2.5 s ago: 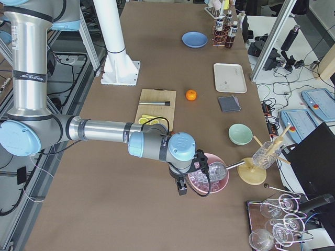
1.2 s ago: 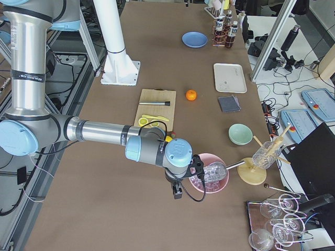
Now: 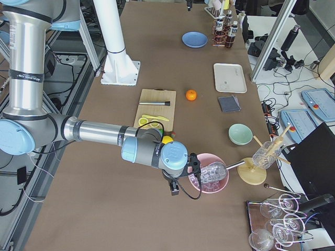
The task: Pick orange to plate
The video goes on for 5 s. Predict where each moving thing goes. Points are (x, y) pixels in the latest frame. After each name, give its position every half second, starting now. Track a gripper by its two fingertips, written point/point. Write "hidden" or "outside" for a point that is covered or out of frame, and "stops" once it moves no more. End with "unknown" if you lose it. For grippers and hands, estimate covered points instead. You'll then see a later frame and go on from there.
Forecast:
blue plate: (195, 39) (195, 39) (195, 39) (195, 39) (194, 39) (194, 39) (195, 39) (195, 38) (193, 42) (184, 53) (175, 64)
left gripper: (175, 195)/(174, 189) (177, 192)/(176, 186) (180, 190)/(178, 184) (181, 188)/(179, 183) (181, 188)/(180, 182) (182, 187)/(180, 181) (183, 185)/(182, 179) (185, 182)/(184, 177) (187, 170)/(186, 165) (190, 137)/(191, 132) (194, 104)/(196, 100)
right gripper: (189, 11)/(189, 8) (191, 20)/(191, 17) (192, 29)/(193, 26) (193, 34)/(194, 31) (193, 35)/(194, 33) (193, 36)/(194, 34) (194, 34)/(195, 32) (195, 33)/(196, 31) (193, 35)/(194, 33) (184, 46)/(185, 44) (176, 57)/(176, 55)

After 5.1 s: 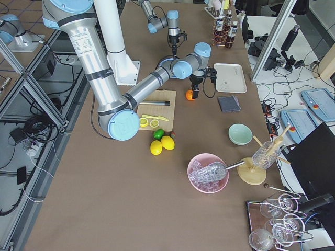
orange: (191, 95) (191, 95) (191, 95) (192, 95) (193, 91) (183, 80) (171, 67) (170, 69) (170, 70) stops
left gripper: (194, 99)/(196, 95) (193, 100)/(195, 95) (192, 100)/(194, 95) (191, 100)/(193, 95) (191, 96)/(193, 91) (180, 84)/(183, 80) (168, 72)/(171, 67) (167, 73)/(170, 68) (167, 74)/(169, 70) (172, 77)/(174, 72) (179, 84)/(180, 79)
right gripper: (174, 59)/(175, 57) (174, 60)/(174, 59) (173, 61)/(174, 60) (173, 61)/(174, 60) (173, 61)/(174, 60) (177, 60)/(177, 58) (180, 59)/(181, 56) (182, 56)/(182, 53) (183, 53)/(184, 49) (187, 46)/(188, 43) (192, 40)/(192, 37)

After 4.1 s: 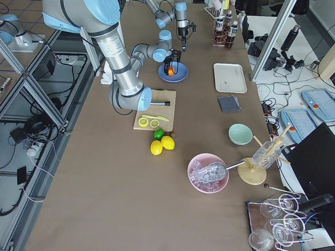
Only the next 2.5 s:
left gripper: (166, 75)/(169, 70) (173, 77)/(175, 73) (180, 93)/(181, 88) (185, 132)/(184, 127) (189, 172)/(188, 166) (193, 198)/(191, 192)
right gripper: (184, 52)/(184, 49) (188, 44)/(189, 41) (192, 40)/(192, 37) outside outside outside

